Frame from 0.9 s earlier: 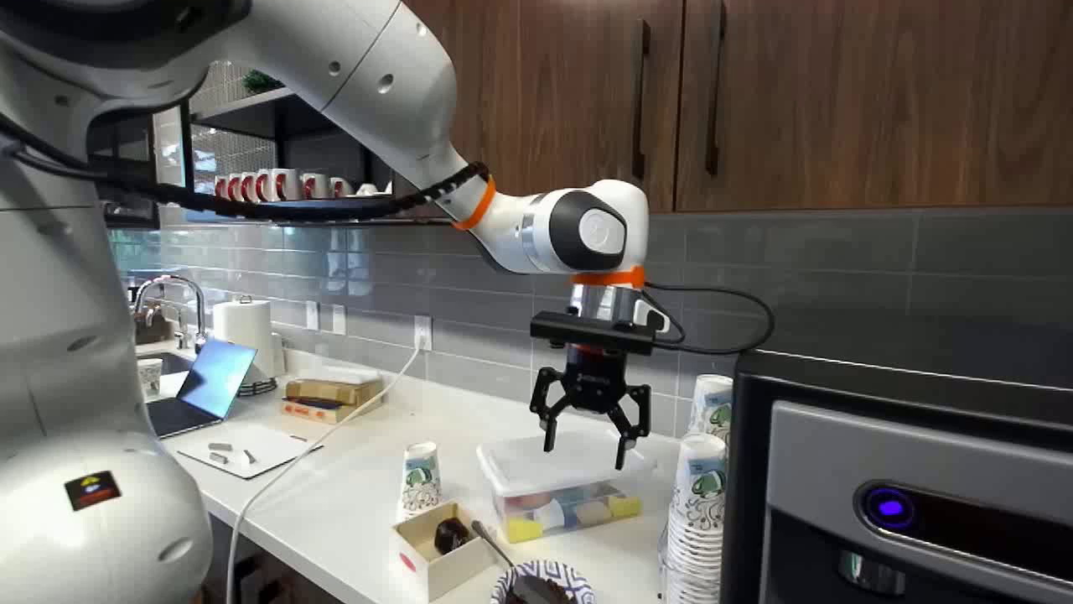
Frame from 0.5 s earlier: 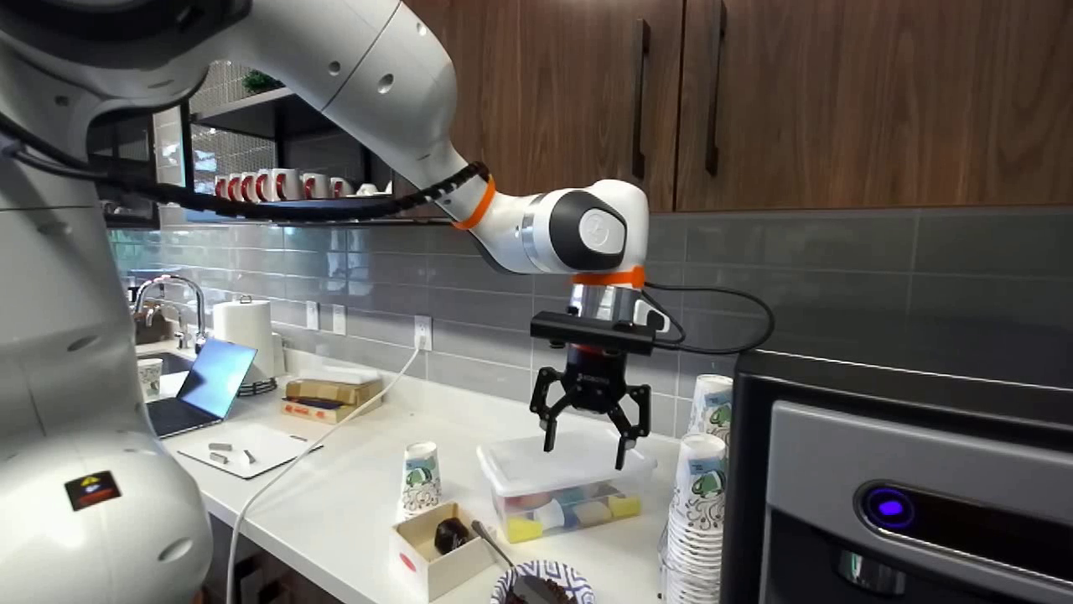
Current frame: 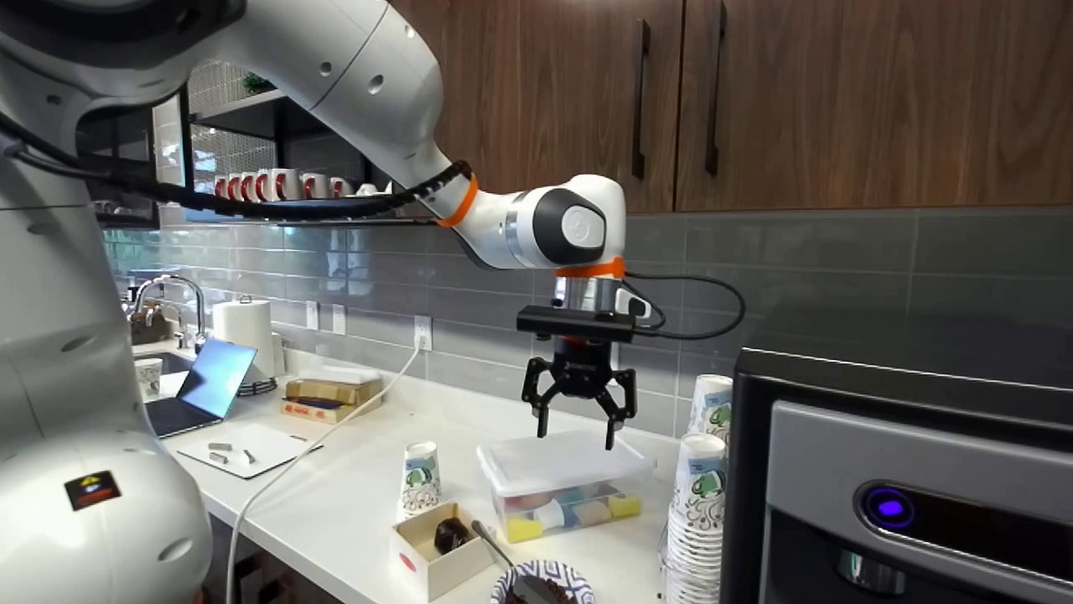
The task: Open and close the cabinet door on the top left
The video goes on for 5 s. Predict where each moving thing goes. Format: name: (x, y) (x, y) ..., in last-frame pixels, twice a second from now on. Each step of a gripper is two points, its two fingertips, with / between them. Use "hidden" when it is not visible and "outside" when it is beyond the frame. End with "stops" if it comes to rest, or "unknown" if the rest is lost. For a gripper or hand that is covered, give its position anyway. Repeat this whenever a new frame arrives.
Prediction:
gripper: (608, 447)/(545, 437) (584, 384)/(530, 384) (574, 294)/(524, 308) (571, 149)/(528, 187) (604, 73)/(569, 123) (636, 66)/(605, 115) (654, 60)/(626, 107) (661, 60)/(634, 105) (674, 51)/(646, 94) (672, 50)/(645, 91) (658, 43)/(631, 82)

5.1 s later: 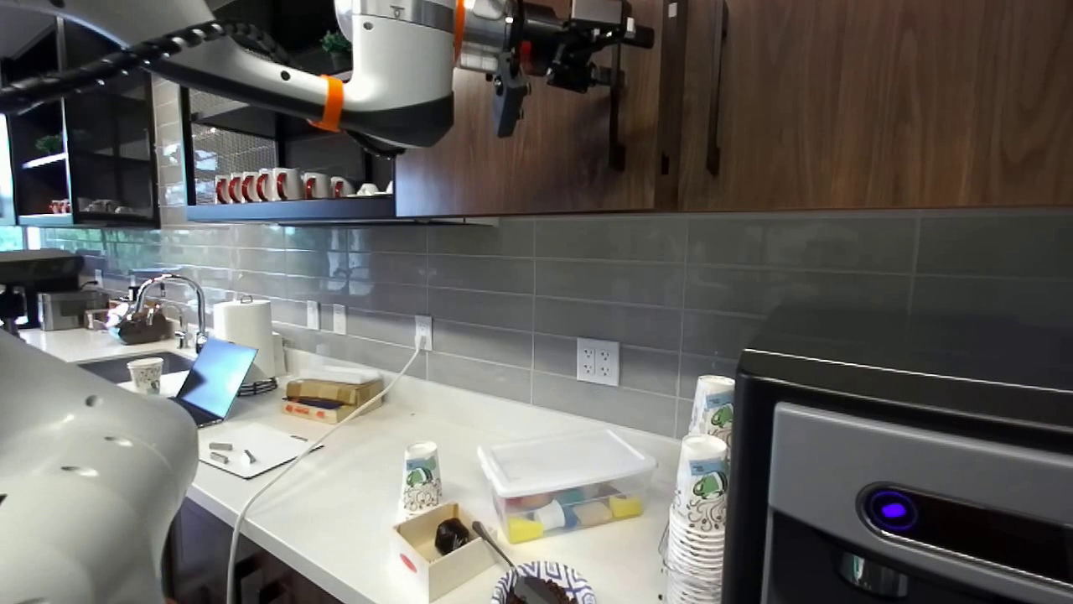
brown wooden cabinet door: (526, 104) (512, 104) (496, 102) (481, 102) (469, 101) (468, 101) (471, 101) (481, 102) (497, 103) (514, 104) (534, 106)
gripper: (650, 39)/(624, 79) (611, 25)/(593, 71) (565, 16)/(560, 68) (524, 14)/(530, 71) (482, 18)/(500, 78) (458, 21)/(481, 83) (469, 17)/(488, 79) (504, 27)/(510, 84) (553, 39)/(544, 92) (597, 52)/(578, 100) (650, 2)/(627, 62)

